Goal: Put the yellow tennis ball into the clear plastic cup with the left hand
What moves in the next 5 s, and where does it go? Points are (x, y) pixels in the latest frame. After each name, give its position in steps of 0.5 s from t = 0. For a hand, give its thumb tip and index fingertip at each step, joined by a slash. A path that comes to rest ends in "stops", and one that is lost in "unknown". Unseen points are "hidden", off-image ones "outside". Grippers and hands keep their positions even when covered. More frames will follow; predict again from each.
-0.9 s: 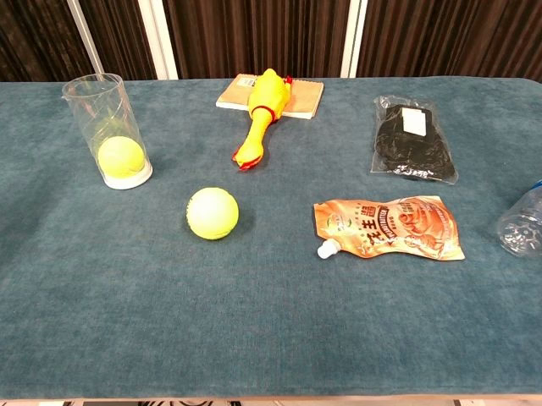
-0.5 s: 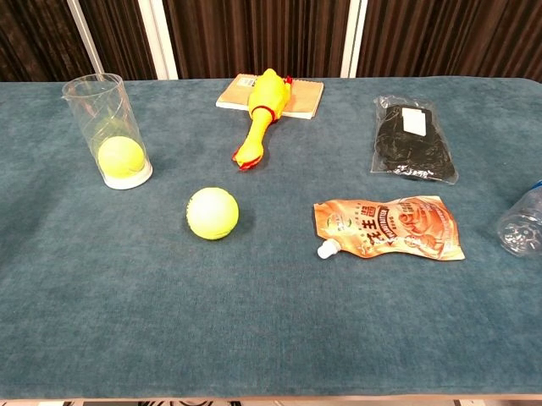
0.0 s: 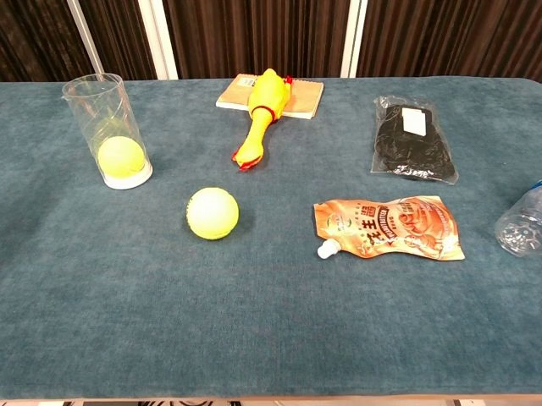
yellow tennis ball: (213, 213) (213, 213) (213, 213) (213, 213) (213, 213) (207, 214) (199, 193) (189, 107) (119, 38) (69, 21) (70, 51)
left robot hand: outside outside (65, 132)/(129, 28) (140, 203)/(213, 123) (171, 249)/(242, 181) (182, 250)/(239, 199) (181, 221)/(225, 179) (180, 137)/(213, 94) (115, 70)/(144, 27) (72, 54)/(93, 9) (66, 76)/(90, 26)

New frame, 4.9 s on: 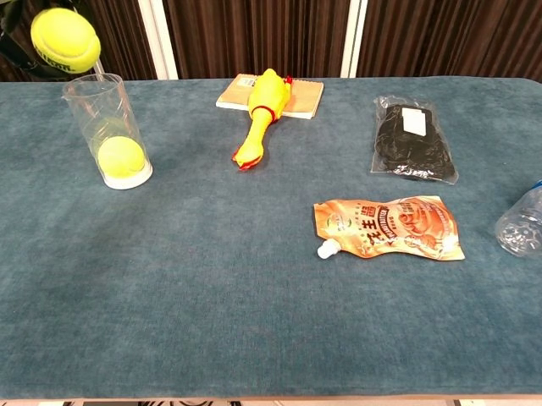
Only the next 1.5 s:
yellow tennis ball: (65, 40) (91, 98) (102, 121) (104, 120)

